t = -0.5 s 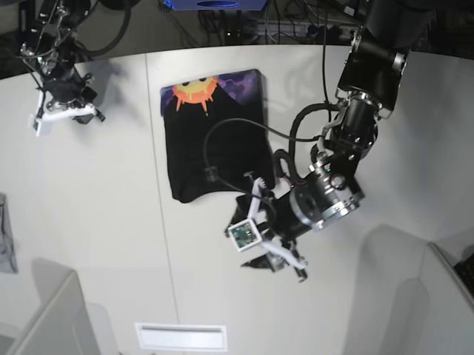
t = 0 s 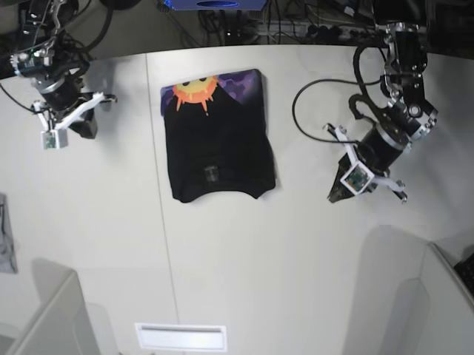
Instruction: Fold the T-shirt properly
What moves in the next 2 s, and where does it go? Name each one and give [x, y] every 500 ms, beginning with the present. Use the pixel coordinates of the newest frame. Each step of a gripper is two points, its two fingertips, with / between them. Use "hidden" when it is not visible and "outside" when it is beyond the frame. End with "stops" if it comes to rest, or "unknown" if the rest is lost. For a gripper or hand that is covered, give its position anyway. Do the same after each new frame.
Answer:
robot's left gripper: [332, 204]/[332, 203] [344, 138]/[344, 138] [336, 69]/[336, 69] outside outside
robot's right gripper: [90, 142]/[90, 142] [73, 133]/[72, 133] [82, 72]/[82, 72] outside outside

